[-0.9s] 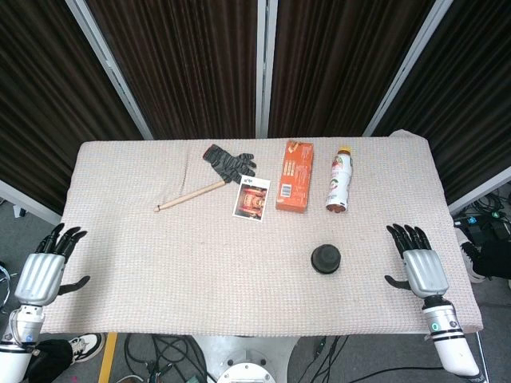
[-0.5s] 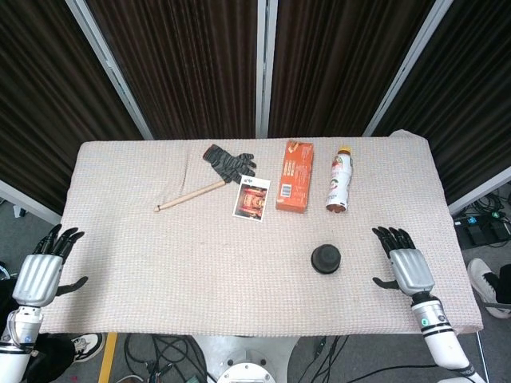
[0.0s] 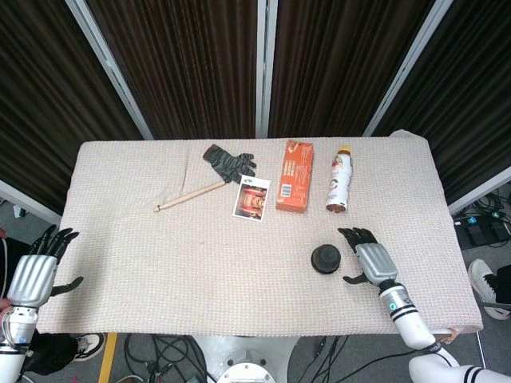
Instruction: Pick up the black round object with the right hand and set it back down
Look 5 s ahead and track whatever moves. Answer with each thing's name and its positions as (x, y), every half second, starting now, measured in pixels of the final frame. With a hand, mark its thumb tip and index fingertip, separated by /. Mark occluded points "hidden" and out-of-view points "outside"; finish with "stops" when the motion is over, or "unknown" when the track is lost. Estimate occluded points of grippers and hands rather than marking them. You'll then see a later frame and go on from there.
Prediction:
black dice cup cover: (326, 259) (326, 259) (326, 258) (327, 255) (332, 249) (339, 242) (305, 238) (300, 235) (309, 236) (295, 243) (311, 238)
black round base with dice: (325, 259) (325, 259) (325, 259) (326, 256) (332, 251) (338, 243) (304, 240) (299, 237) (308, 238) (295, 244) (310, 239)
right robot hand: (343, 278)/(339, 229) (328, 276)/(322, 231) (325, 275)/(322, 238) (325, 271)/(324, 237) (331, 265)/(329, 233) (336, 259)/(335, 226) (306, 255)/(299, 223) (301, 253)/(293, 219) (309, 253)/(302, 220) (297, 259)/(288, 227) (311, 255)/(305, 222)

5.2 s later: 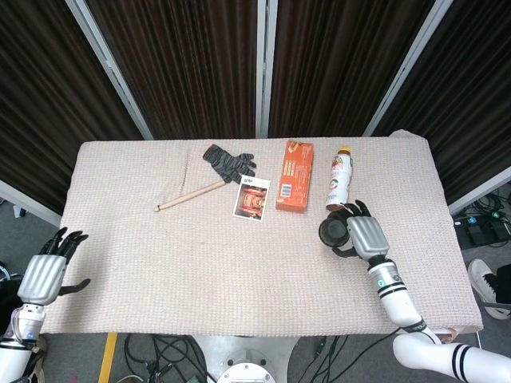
black dice cup cover: (335, 231) (300, 246) (327, 238) (322, 244) (337, 249) (338, 254) (338, 257) (339, 257) (341, 254) (352, 249) (377, 245)
black round base with dice: (334, 233) (299, 248) (326, 239) (321, 245) (336, 251) (337, 256) stops
right robot hand: (333, 249)/(330, 215) (301, 263)/(293, 231) (326, 255)/(321, 222) (321, 260)/(317, 228) (335, 265)/(332, 234) (336, 271)/(336, 237) (340, 273)/(339, 234) (340, 272)/(338, 239) (340, 269)/(340, 239) (350, 264)/(352, 234) (374, 259)/(379, 230)

